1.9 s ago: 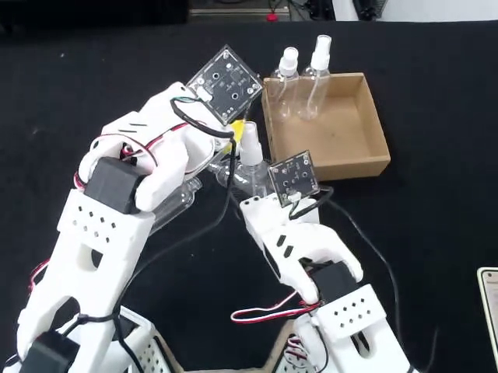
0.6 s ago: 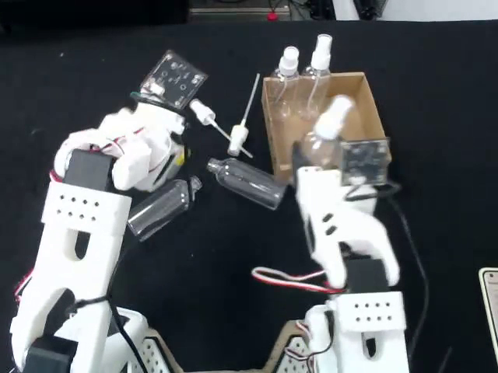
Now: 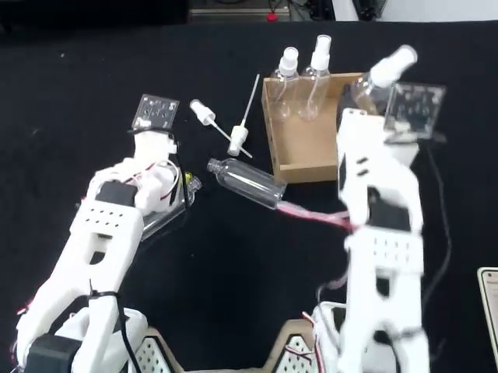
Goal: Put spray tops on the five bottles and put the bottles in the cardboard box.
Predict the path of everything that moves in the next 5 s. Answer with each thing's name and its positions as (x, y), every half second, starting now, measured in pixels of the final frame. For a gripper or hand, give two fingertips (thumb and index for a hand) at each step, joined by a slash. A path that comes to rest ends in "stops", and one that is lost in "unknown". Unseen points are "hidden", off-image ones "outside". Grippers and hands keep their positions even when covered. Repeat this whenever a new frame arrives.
clear bottle with white spray top: (373, 90) (357, 76) (358, 87) (355, 82) (353, 83) (354, 78) (354, 78) (354, 77) (356, 78) stops
right gripper: (347, 86)/(383, 90) (337, 75)/(369, 79) (339, 82)/(370, 86) (338, 77)/(367, 82) (336, 77)/(366, 82) (336, 74)/(366, 78) (336, 74)/(366, 78) (337, 72)/(367, 77) (339, 72)/(374, 78) stops
hand on the right: outside outside (416, 371)/(412, 357) (403, 370)/(409, 343) (394, 361)/(402, 336) (391, 354)/(397, 327) (389, 356)/(391, 330) (386, 357)/(387, 330) (381, 360)/(383, 333) (383, 360)/(384, 336) (380, 364)/(382, 341)

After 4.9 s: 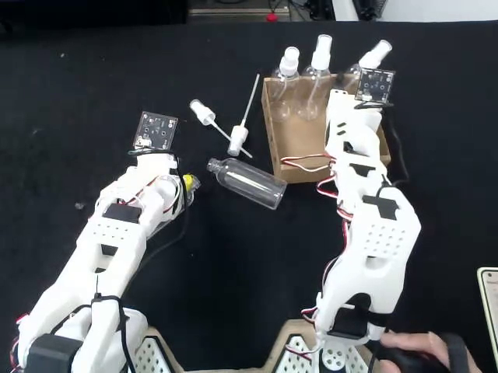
clear bottle with white spray top: (357, 79) (361, 80) (363, 81) (362, 85) (361, 88) (362, 89) (363, 89) (363, 88) (361, 85) (357, 81) (356, 78)
right gripper: (340, 74)/(376, 80) (340, 82)/(376, 87) (342, 82)/(378, 88) (346, 83)/(379, 89) (348, 95)/(379, 98) (348, 108)/(380, 109) (351, 116)/(383, 116) (352, 119)/(383, 119) (349, 116)/(378, 117) (342, 111)/(371, 112) (339, 108)/(368, 108)
hand on the right: (378, 363)/(381, 339) (389, 370)/(388, 350) (406, 371)/(403, 356) outside outside outside outside outside (419, 371)/(413, 362) (409, 371)/(398, 354) (409, 371)/(397, 354)

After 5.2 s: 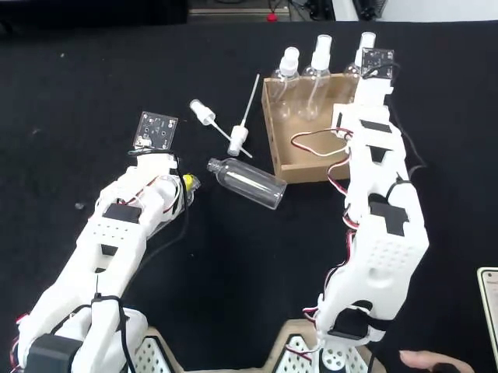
clear uncapped bottle: (248, 183) (248, 183) (248, 183) (248, 183) (248, 183) (248, 183) (247, 185) (244, 196) (282, 212) (391, 249) (421, 279)
left gripper: (189, 186)/(176, 197) (189, 186)/(176, 197) (189, 186)/(176, 197) (187, 186)/(173, 197) (182, 184)/(168, 195) (175, 180)/(160, 192) (159, 169)/(144, 181) (163, 169)/(149, 183) stops
right gripper: (339, 107)/(368, 108) (340, 108)/(371, 109) (340, 106)/(374, 107) (322, 114)/(357, 113) (293, 128)/(327, 123) (261, 149)/(294, 138) (228, 187)/(256, 168) (228, 198)/(254, 180) (264, 210)/(292, 192) (371, 247)/(401, 231) (403, 271)/(432, 257)
hand on the right: (411, 371)/(400, 355) (421, 371)/(412, 348) (425, 371)/(415, 344) outside outside outside outside outside outside outside outside

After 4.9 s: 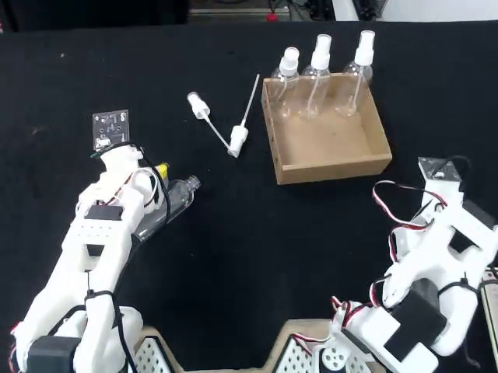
clear uncapped bottle: (420, 279) (423, 277) (418, 271) (414, 266) (412, 266) (417, 265) (428, 256) hidden hidden hidden (465, 250)
right gripper: (403, 274)/(430, 259) (404, 263)/(440, 252) (419, 262)/(454, 252) (434, 261)/(468, 252) (444, 263)/(476, 255) (423, 262)/(456, 256) (426, 245)/(455, 261) (430, 239)/(459, 259) (433, 238)/(462, 255) (438, 236)/(467, 252) (448, 235)/(478, 249)

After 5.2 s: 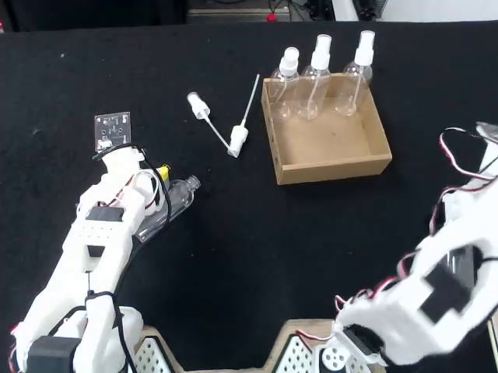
clear uncapped bottle: (465, 250) (382, 218) (298, 185) (265, 174) (266, 177) stops
white spray top with tube: (208, 119) (208, 119) (208, 119) (208, 119) (208, 119) (208, 119) (209, 119) (210, 120) (211, 124) (209, 136) (202, 147)
left gripper: (166, 176)/(151, 188) (166, 176)/(151, 188) (166, 176)/(151, 188) (167, 159)/(152, 172) (170, 131)/(153, 144) (173, 103)/(154, 117) (183, 97)/(165, 113) (194, 91)/(176, 109) (199, 93)/(180, 112) (193, 108)/(174, 125) (188, 112)/(167, 136)
right gripper: (452, 234)/(482, 248) (365, 205)/(397, 207) (277, 176)/(312, 167) (243, 165)/(279, 152) (243, 167)/(281, 154) stops
hand on the left: outside outside outside outside outside (154, 368)/(148, 338) (181, 360)/(169, 326) (207, 352)/(191, 314) (208, 357)/(194, 317) (176, 371)/(170, 344) (161, 371)/(157, 360)

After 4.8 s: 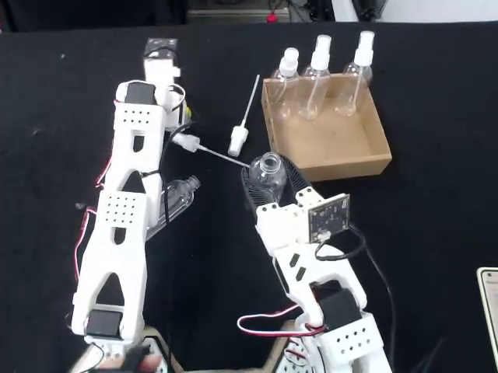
white spray top with tube: (202, 148) (202, 145) (202, 145) (199, 149) (200, 145) (200, 145) (200, 145) (200, 145) (198, 148) (193, 155) (147, 149)
left gripper: (188, 117)/(168, 135) (187, 104)/(164, 137) (189, 114)/(167, 146) (179, 114)/(158, 145) (145, 110)/(125, 143) (153, 112)/(131, 145) (172, 115)/(150, 149) (191, 118)/(168, 153) (186, 123)/(168, 151) (179, 131)/(164, 151) (140, 121)/(126, 131)

